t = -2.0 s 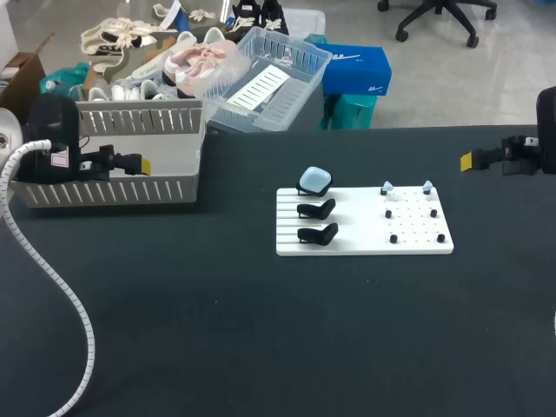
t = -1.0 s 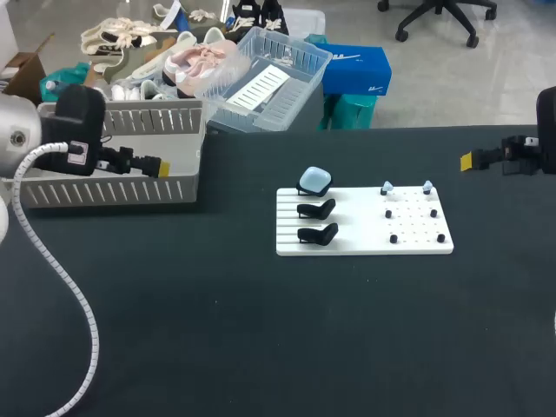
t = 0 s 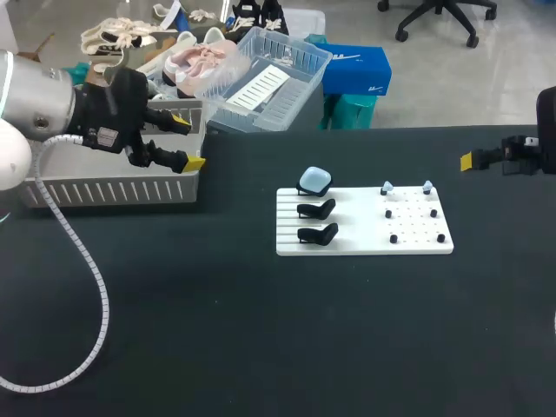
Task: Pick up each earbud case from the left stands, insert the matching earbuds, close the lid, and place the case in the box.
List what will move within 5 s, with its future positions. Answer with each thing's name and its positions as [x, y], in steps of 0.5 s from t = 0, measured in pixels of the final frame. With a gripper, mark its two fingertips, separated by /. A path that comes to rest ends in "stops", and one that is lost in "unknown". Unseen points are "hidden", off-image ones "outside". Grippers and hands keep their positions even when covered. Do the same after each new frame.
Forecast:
robot's left gripper: [188, 131]/[201, 164] [206, 132]/[212, 167] [243, 141]/[246, 174] [267, 150]/[271, 179] [276, 155]/[280, 182] [286, 164]/[288, 183] [293, 169]/[296, 187] [299, 171]/[302, 191] [304, 175]/[307, 191] [306, 177]/[308, 191] [308, 179]/[310, 191]

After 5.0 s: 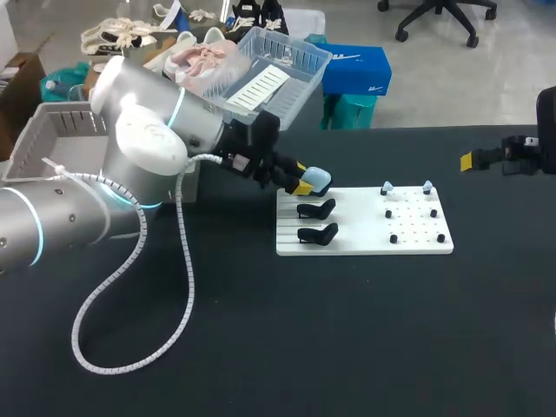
light blue earbud case: [315, 180] [315, 180] [316, 178] [308, 165] [297, 152] [282, 138] [281, 146] [280, 147] [280, 147] [315, 154] [328, 163]
robot's left gripper: [308, 179]/[310, 191] [310, 179]/[312, 189] [311, 180]/[312, 187] [308, 175]/[309, 183] [291, 148]/[291, 155] [279, 140]/[278, 148] [278, 147]/[276, 157] [277, 148]/[276, 158] [276, 149]/[276, 158] [314, 157]/[313, 167] [324, 163]/[323, 173]
robot's right gripper: [465, 166]/[503, 169] [465, 166]/[503, 169] [465, 166]/[503, 169] [465, 166]/[503, 169] [465, 166]/[503, 169] [465, 166]/[503, 169] [465, 166]/[503, 169] [465, 166]/[503, 169] [465, 166]/[503, 169] [465, 166]/[503, 169] [455, 169]/[492, 166]

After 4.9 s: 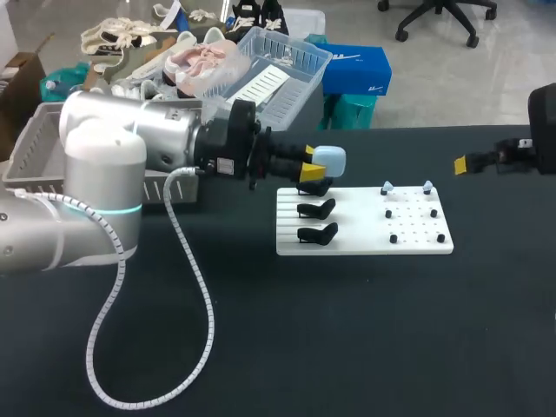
light blue earbud case: [328, 162] [325, 171] [336, 185] [348, 188] stops
robot's left gripper: [326, 162]/[325, 172] [322, 172]/[321, 181] [333, 185]/[332, 195] [346, 189]/[345, 199] stops
robot's right gripper: [459, 169]/[497, 168] [423, 167]/[461, 158] [404, 175]/[443, 164] [391, 196]/[431, 182] [374, 208]/[415, 193] [362, 201]/[402, 188] [360, 197]/[399, 185] [356, 197]/[395, 186] [356, 196]/[395, 185] [356, 194]/[396, 184] [356, 189]/[396, 179]

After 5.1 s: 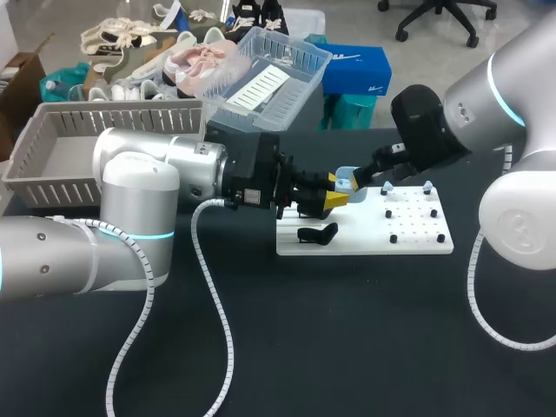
robot's right gripper: [356, 186]/[396, 177] [375, 163]/[416, 151] [422, 165]/[465, 150] [428, 174]/[470, 154] [421, 183]/[457, 162] [424, 188]/[448, 173] [422, 191]/[443, 177] [424, 192]/[440, 181] [426, 193]/[438, 184] [428, 190]/[434, 186] [428, 179]/[433, 175]

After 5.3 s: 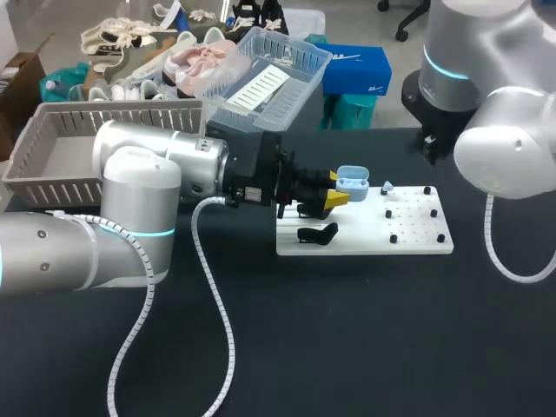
light blue earbud: hidden hidden [402, 162] [400, 161] [400, 169] [394, 172] [387, 172] [378, 169] [372, 169] [367, 166] [364, 167]
robot's right gripper: [433, 161]/[439, 157] [430, 145]/[437, 141] [407, 156]/[413, 150] [400, 156]/[406, 150] [403, 167]/[411, 164] [395, 176]/[402, 173] [392, 176]/[400, 174] [374, 175]/[383, 175] [369, 172]/[378, 171] [367, 166]/[376, 167] [360, 168]/[370, 169]

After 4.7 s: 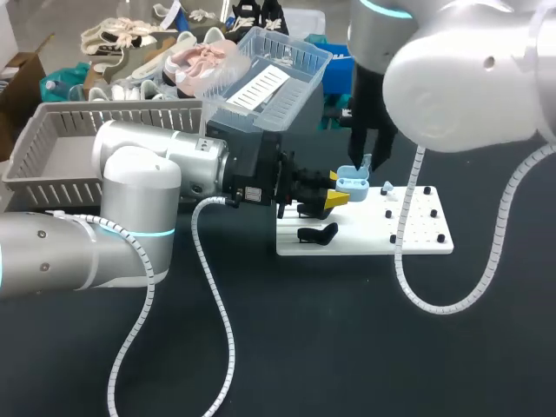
light blue earbud: [366, 164] [363, 169] [364, 172] [363, 173] [363, 174] [362, 175] [362, 175] [362, 176] [361, 178] [360, 182] [360, 184]
robot's right gripper: [364, 166]/[373, 167] [361, 171]/[371, 171] [362, 177]/[371, 177] [360, 176]/[370, 176] [361, 177]/[370, 177] [361, 178]/[370, 178] [360, 178]/[369, 178] [361, 180]/[369, 180] [360, 182]/[370, 182] [352, 175]/[368, 175] [366, 155]/[392, 161]

